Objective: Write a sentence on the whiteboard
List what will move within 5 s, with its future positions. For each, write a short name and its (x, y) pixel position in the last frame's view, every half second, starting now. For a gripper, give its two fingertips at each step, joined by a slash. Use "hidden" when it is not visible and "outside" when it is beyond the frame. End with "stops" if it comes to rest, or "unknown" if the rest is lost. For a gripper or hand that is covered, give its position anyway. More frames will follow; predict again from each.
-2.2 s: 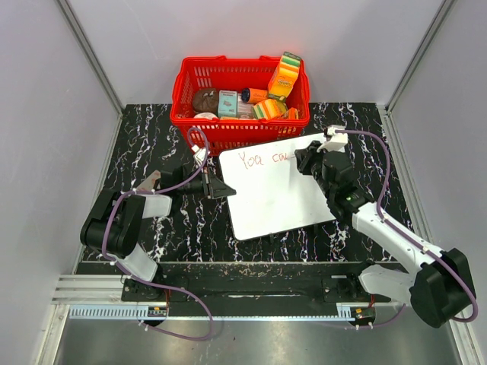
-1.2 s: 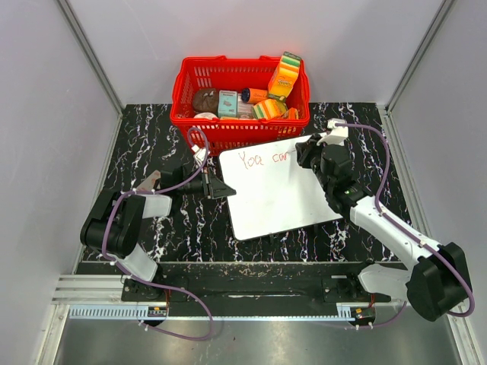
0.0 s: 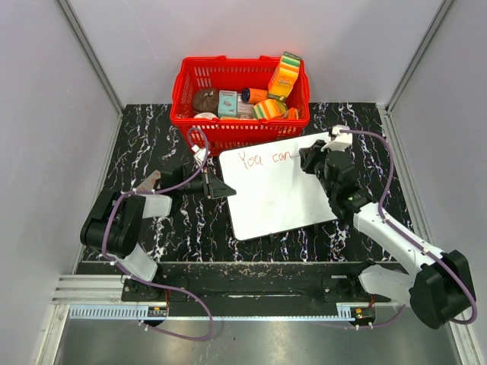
white marker with red ink: (299, 155) (305, 153) (309, 159) (304, 164) (283, 177) (271, 179) (264, 175) (259, 173) (257, 174) (257, 176) (260, 180)
robot's right gripper: (302, 150)/(306, 150) (309, 148)/(313, 148) (313, 154)/(316, 155) (307, 159)/(310, 159) (285, 172)/(289, 172) (273, 174)/(277, 173) (265, 168)/(269, 167) (262, 167)/(265, 166) (259, 168)/(263, 167) (259, 170)/(262, 170) (262, 175)/(265, 174)

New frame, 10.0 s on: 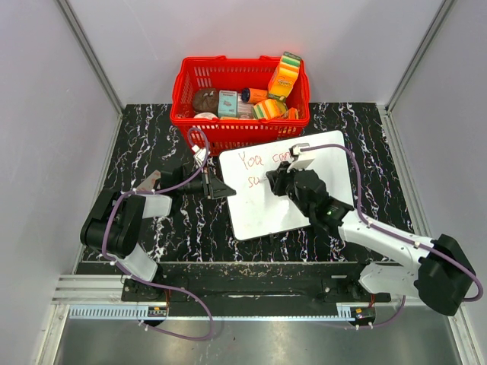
white marker with red ink: (266, 178) (270, 179) (278, 175) (278, 175) (275, 175) (275, 173) (272, 173) (271, 175) (274, 178) (277, 172) (278, 170)
robot's right gripper: (268, 173)/(272, 172) (273, 175)/(276, 175) (281, 170)/(285, 169) (282, 168)/(285, 167) (274, 172)/(277, 172) (278, 168)/(281, 168) (275, 167)/(278, 167) (273, 170)/(276, 170) (276, 174)/(280, 174) (279, 167)/(283, 167) (280, 164)/(284, 164)

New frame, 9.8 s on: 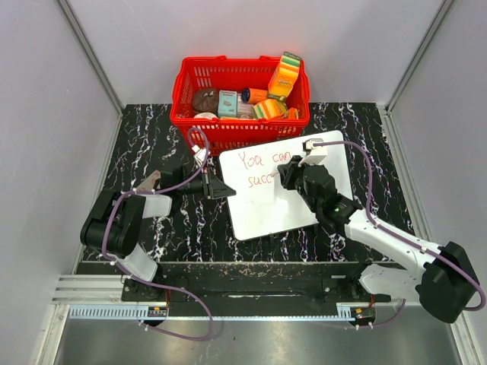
white marker with red ink: (277, 171) (280, 178) (286, 176) (286, 173) (284, 172) (285, 174) (285, 174) (286, 173) (289, 170) (286, 171) (288, 174)
robot's right gripper: (280, 166)/(284, 166) (283, 173)/(286, 173) (289, 170)/(293, 170) (291, 166)/(295, 166) (286, 166)/(289, 166) (287, 168)/(291, 168) (288, 169)/(291, 169) (290, 168)/(293, 168) (292, 164)/(296, 164) (289, 165)/(292, 165) (290, 170)/(293, 170)

